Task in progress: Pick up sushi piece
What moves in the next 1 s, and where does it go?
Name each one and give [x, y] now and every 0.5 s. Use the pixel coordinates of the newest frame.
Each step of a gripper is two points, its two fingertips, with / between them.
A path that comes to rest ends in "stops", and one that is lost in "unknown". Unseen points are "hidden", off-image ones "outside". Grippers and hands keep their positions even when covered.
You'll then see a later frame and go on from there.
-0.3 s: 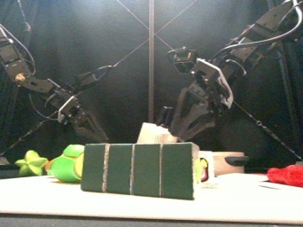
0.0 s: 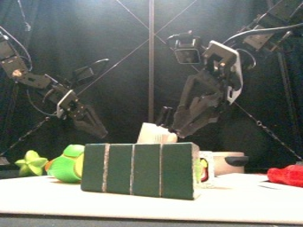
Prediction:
left gripper: [107, 134]/[104, 137] [109, 122]/[107, 126] [108, 123]/[106, 127]
right gripper: [172, 132]/[180, 137] [189, 145]/[196, 149] [193, 151]/[199, 155]

